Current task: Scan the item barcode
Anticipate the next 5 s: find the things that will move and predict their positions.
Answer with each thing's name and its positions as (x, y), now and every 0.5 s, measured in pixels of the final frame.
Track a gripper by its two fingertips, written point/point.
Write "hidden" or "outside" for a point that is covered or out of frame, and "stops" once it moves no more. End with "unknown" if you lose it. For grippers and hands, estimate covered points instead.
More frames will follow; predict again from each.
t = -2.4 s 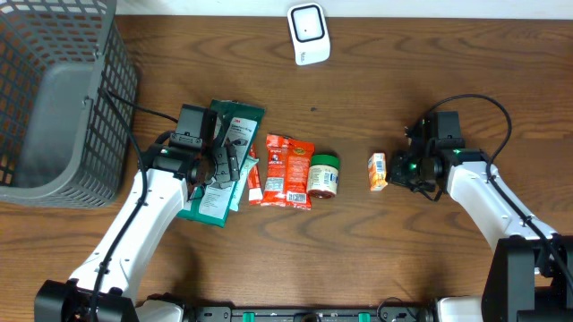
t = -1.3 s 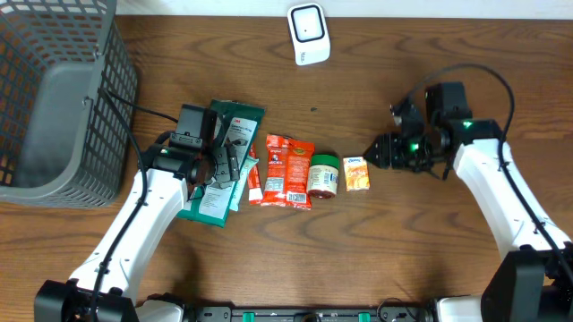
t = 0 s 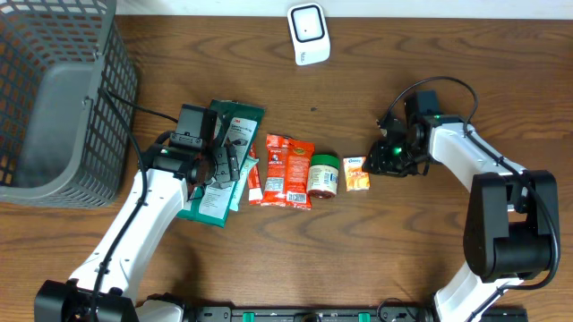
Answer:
small orange box: (356, 174) (354, 176) (353, 177) (357, 179) (361, 180) (380, 168) (381, 173) stops
robot's right gripper: (363, 169)/(373, 170) (359, 172)/(369, 173) (356, 172)/(367, 174) (355, 175)/(362, 177) (363, 182)/(363, 182) (398, 161)/(398, 161) (387, 170)/(387, 170) (384, 168)/(384, 168) (365, 169)/(376, 167) (366, 162)/(382, 160) (376, 157)/(402, 157)

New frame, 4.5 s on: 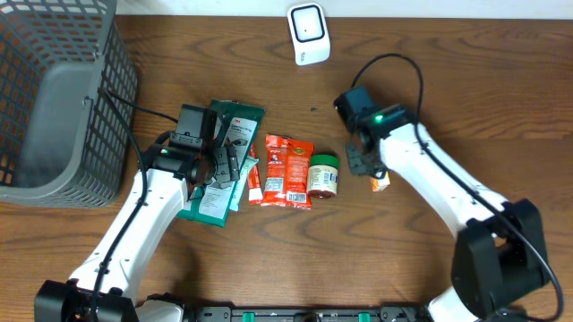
small orange box: (379, 174) (378, 173) (378, 173) (379, 172) (388, 147) (395, 71) (367, 38) hidden hidden hidden hidden
robot's right gripper: (366, 162)/(382, 160) (376, 157)/(402, 157) (370, 168)/(386, 167) (375, 171)/(381, 171) (388, 141)/(388, 141) (404, 63)/(405, 63) (335, 26)/(335, 26) (314, 21)/(314, 21) (314, 24)/(315, 24) (315, 25)/(316, 25) (319, 30)/(319, 30)

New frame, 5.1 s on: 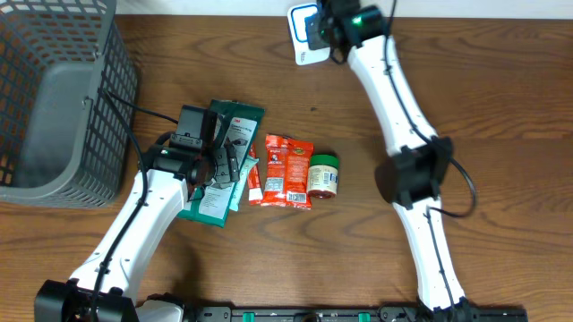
small orange box: hidden (403, 54) hidden hidden hidden (502, 163) stops
robot's right gripper: (324, 28)/(324, 28) (393, 48)/(394, 48) (449, 99)/(450, 99) (527, 145)/(528, 145) (508, 161)/(543, 173) (498, 144)/(543, 159) (424, 122)/(452, 143) (339, 137)/(367, 145) (303, 156)/(341, 158) (303, 162)/(340, 166) (308, 162)/(334, 165)

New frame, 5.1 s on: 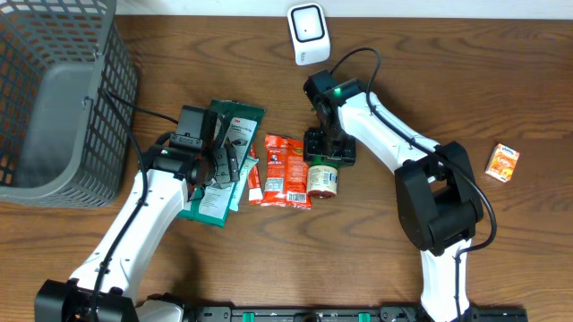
jar with green lid: (323, 176) (334, 167) (344, 159) (350, 160) (355, 168) (355, 168) (355, 168) (355, 168) (355, 167) (357, 146) (359, 110)
robot's right gripper: (309, 163)/(334, 165) (327, 154)/(350, 157) (332, 149)/(357, 151) (339, 153)/(364, 152) (338, 164)/(380, 159) (336, 160)/(380, 155) (335, 167)/(372, 161) (338, 173)/(370, 168) (340, 170)/(369, 164) (343, 171)/(365, 167) (346, 110)/(373, 108)

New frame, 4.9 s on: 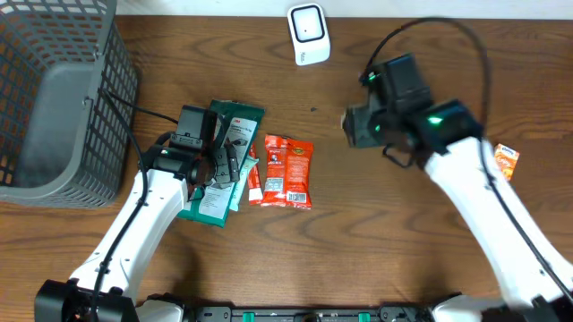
jar with green lid: (360, 123) hidden hidden (311, 13) (308, 11) (341, 30) (418, 71) (477, 124) (481, 147) (486, 155) (487, 154)
robot's right gripper: (347, 126)/(373, 123) (319, 29)/(347, 27) outside (302, 4)/(324, 4) (300, 5)/(322, 4) (303, 6)/(327, 5) (402, 61)/(430, 65) (469, 120)/(494, 130) (471, 140)/(492, 153) (468, 144)/(506, 166) (472, 125)/(494, 137)

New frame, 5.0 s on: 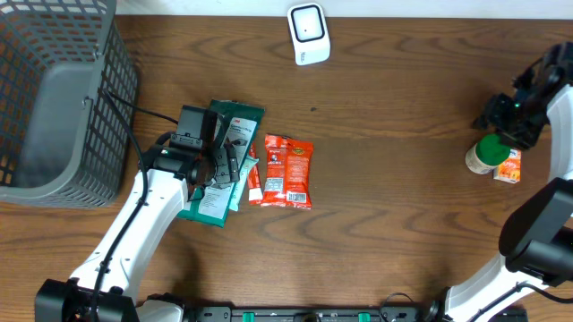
jar with green lid: (487, 154) (487, 154) (496, 159) stops
red snack packet: (287, 172) (287, 172) (287, 172) (287, 172) (287, 172) (292, 176) (311, 194) (312, 196) (313, 197) (314, 199) (321, 195)
robot's right gripper: (474, 125)/(498, 139) (455, 129)/(455, 129) (474, 151)/(480, 153) (390, 129)/(416, 141) (291, 147)/(297, 146) (262, 157)/(262, 157) (319, 164)/(319, 164) (330, 148)/(330, 148) (285, 187)/(285, 187) (281, 186)/(281, 186) (288, 194)/(288, 194)

